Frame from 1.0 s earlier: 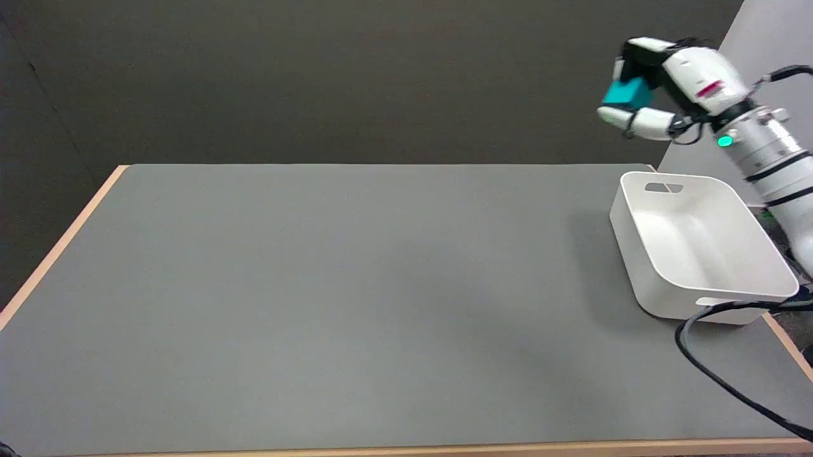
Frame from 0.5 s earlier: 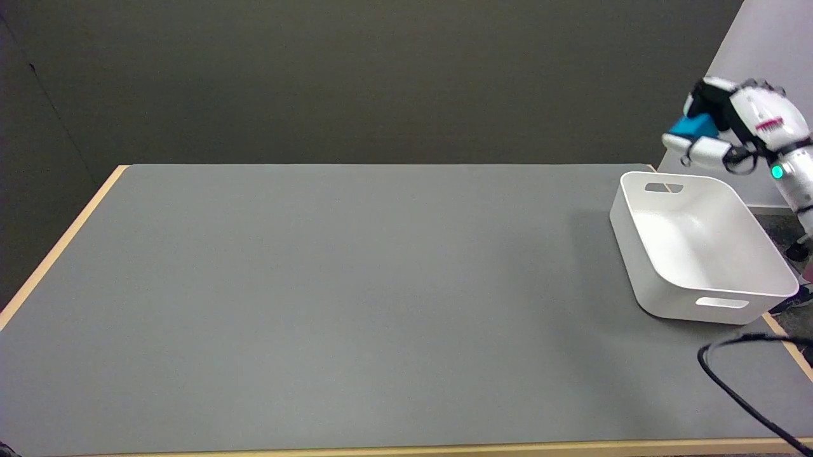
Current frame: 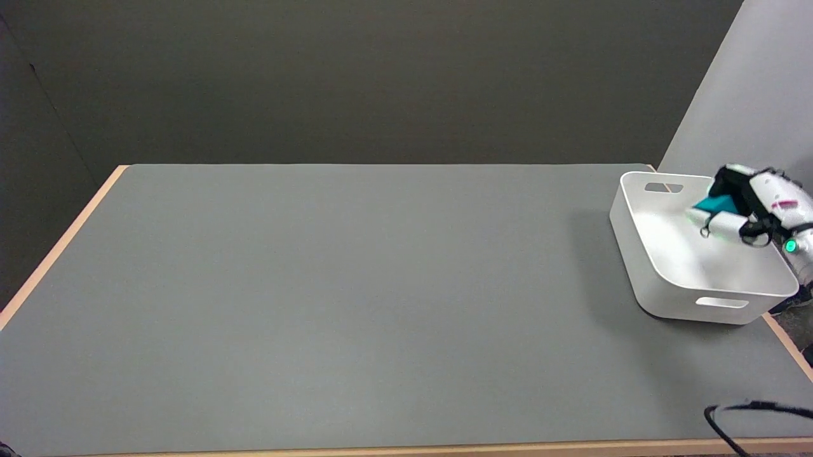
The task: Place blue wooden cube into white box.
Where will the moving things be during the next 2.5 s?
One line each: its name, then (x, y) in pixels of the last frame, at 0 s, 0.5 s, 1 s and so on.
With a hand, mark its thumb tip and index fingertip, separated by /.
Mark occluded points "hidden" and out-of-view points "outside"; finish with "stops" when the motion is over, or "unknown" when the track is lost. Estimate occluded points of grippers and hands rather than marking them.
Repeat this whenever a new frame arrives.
blue wooden cube: (716, 209) (701, 228) (690, 238) (682, 244) stops
robot hand: (689, 213)/(713, 193) (677, 231)/(699, 209) (668, 216)/(678, 186) (661, 178)/(651, 135) (608, 173)/(578, 120) (512, 211)/(462, 150)

